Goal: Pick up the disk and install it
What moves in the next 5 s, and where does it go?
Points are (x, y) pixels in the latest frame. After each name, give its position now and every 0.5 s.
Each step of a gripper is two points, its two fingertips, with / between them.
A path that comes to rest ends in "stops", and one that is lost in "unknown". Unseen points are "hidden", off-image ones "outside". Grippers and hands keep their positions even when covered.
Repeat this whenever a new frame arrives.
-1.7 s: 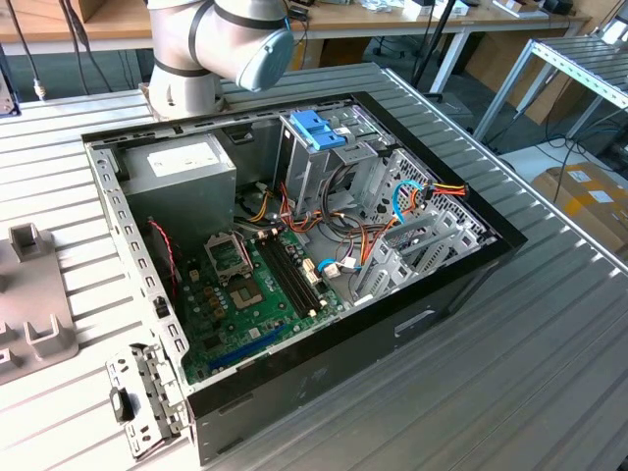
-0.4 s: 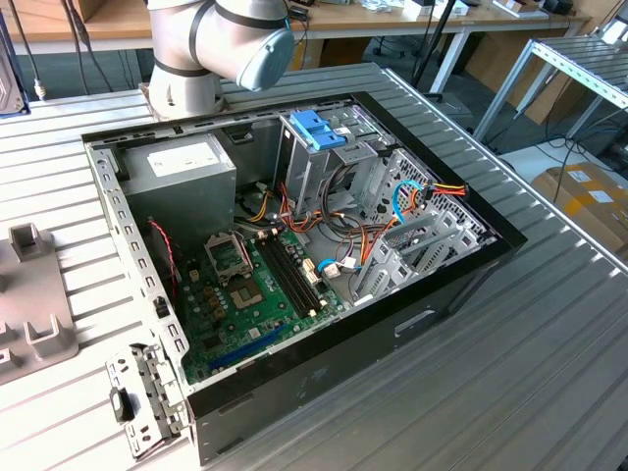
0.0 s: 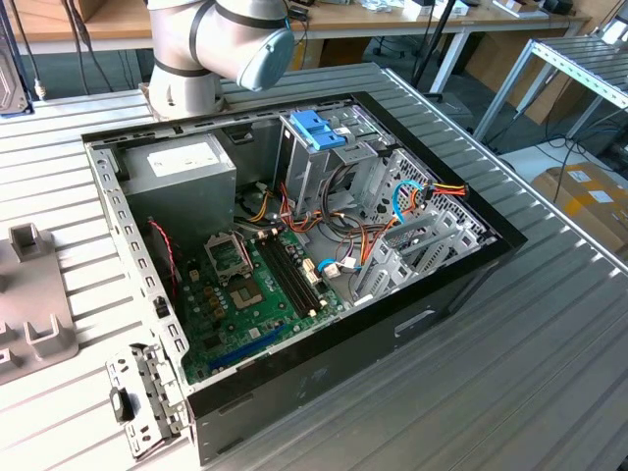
hard disk in blue caddy: (10, 67) (12, 63) (14, 59) (16, 57) (17, 56) (19, 54) (20, 53) (22, 52) (24, 50) stops

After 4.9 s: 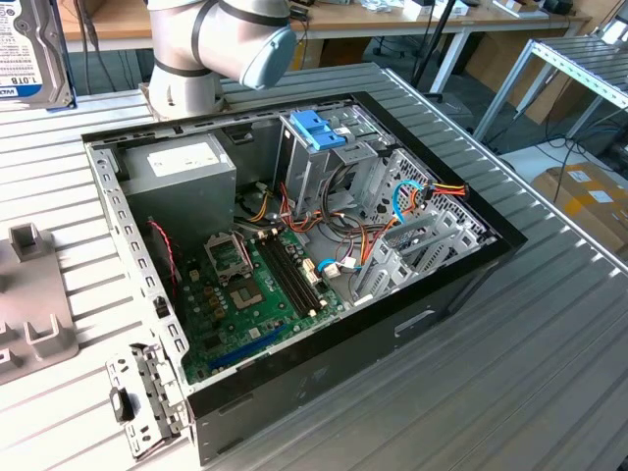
hard disk in blue caddy: (27, 49) (29, 48) (31, 48) (33, 48) (35, 47) (37, 47) (38, 47) (40, 47) (42, 46) (44, 46) (51, 46)

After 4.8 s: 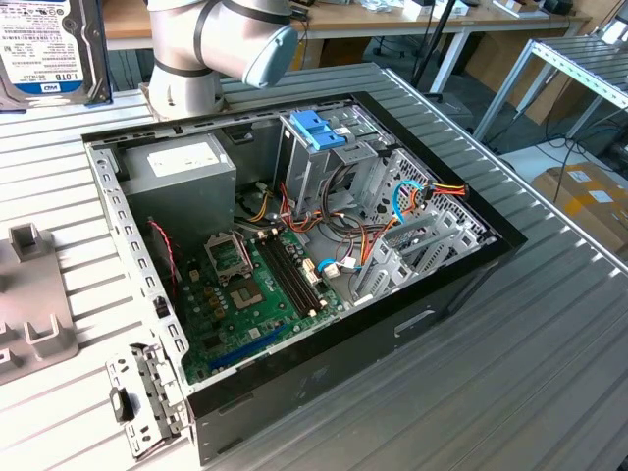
hard disk in blue caddy: (45, 46) (59, 46) (73, 45) (80, 45) (83, 45) (86, 45) (89, 44) (91, 44) (94, 44) (97, 44) (100, 44)
gripper: outside outside/(21, 17) outside/(35, 16) outside/(39, 16) outside/(43, 15) outside/(46, 15) outside/(49, 15) outside/(52, 15) outside/(55, 15) outside/(59, 14) outside/(62, 14)

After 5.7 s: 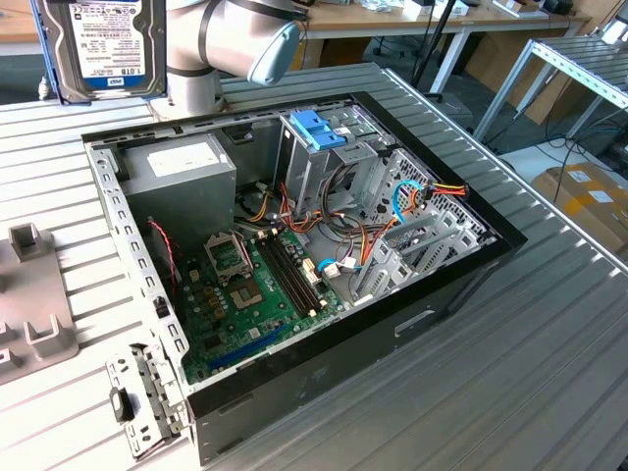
hard disk in blue caddy: (105, 43) (108, 43) (111, 43) (114, 43) (117, 43) (120, 43) (124, 43) (127, 42) (130, 42) (133, 42) (136, 42)
gripper: outside/(67, 14) outside/(70, 14) outside/(74, 14) outside/(78, 13) outside/(81, 13) outside/(84, 13) outside/(89, 13) outside/(92, 13) outside/(95, 12) outside/(100, 12) outside/(103, 12)

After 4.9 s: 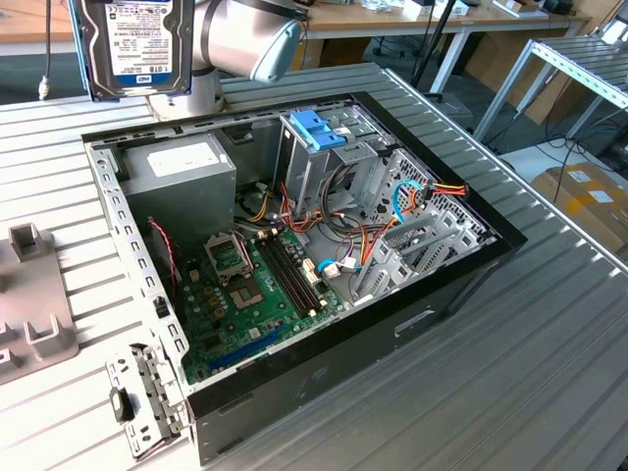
hard disk in blue caddy: (135, 42) (138, 42) (141, 42) (144, 42) (148, 42) (152, 41) (155, 41) (158, 41) (161, 41) (165, 41) (168, 41)
gripper: outside/(102, 12) outside/(105, 12) outside/(108, 12) outside/(111, 12) outside/(116, 12) outside/(120, 11) outside/(124, 11) outside/(127, 11) outside/(131, 11) outside/(135, 11) outside/(138, 11)

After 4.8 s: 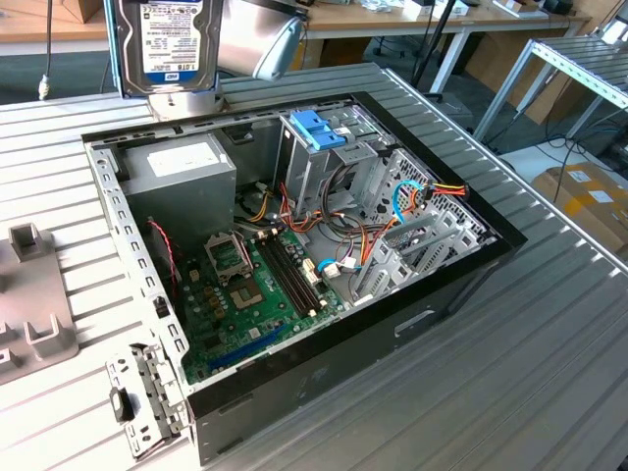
hard disk in blue caddy: (167, 41) (171, 41) (175, 40) (179, 40) (182, 40) (185, 40) (188, 40) (191, 39) (194, 39) (198, 39) (201, 39)
gripper: outside/(137, 11) outside/(141, 10) outside/(146, 10) outside/(150, 10) outside/(154, 10) outside/(157, 10) outside/(161, 10) outside/(164, 9) outside/(168, 9) outside/(172, 9) outside/(176, 9)

